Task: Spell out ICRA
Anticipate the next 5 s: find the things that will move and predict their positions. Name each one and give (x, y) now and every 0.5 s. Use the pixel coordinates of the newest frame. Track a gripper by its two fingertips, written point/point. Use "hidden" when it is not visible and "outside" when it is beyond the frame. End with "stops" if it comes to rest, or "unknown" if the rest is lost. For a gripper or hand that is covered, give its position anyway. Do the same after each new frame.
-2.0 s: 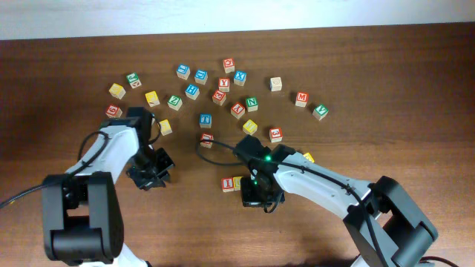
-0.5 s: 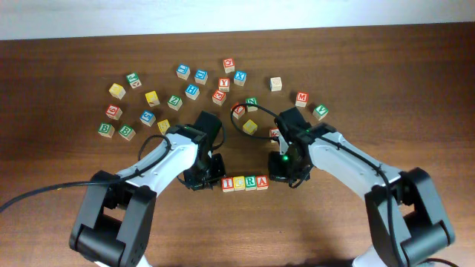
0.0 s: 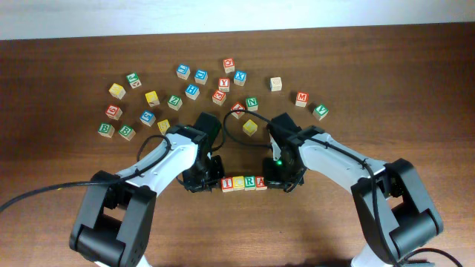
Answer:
robot's left gripper: (212, 189)/(215, 188) (213, 184)/(217, 183) (212, 183)/(215, 182) (211, 183)/(214, 183) (195, 178)/(195, 178) (157, 162)/(194, 150) stops
robot's right gripper: (268, 186)/(268, 186) (267, 186)/(267, 186) (265, 184)/(265, 184) (266, 184)/(266, 184) (295, 174)/(295, 174) (313, 184)/(352, 187) (312, 185)/(352, 188) (333, 169)/(372, 174) (342, 165)/(381, 166) (334, 161)/(370, 159) (331, 161)/(368, 159)

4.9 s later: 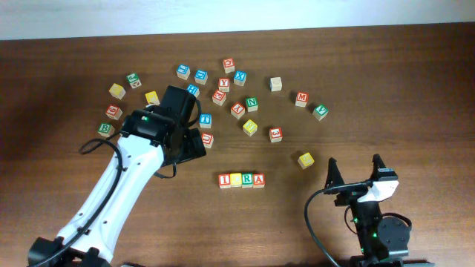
robot's left gripper: (156, 162)/(193, 150) (156, 162)/(193, 150) (156, 162)/(193, 150) (156, 162)/(193, 150) (164, 162)/(200, 157) (148, 174)/(187, 177) (145, 168)/(182, 173) (127, 167)/(166, 168) (120, 170)/(159, 167) stops

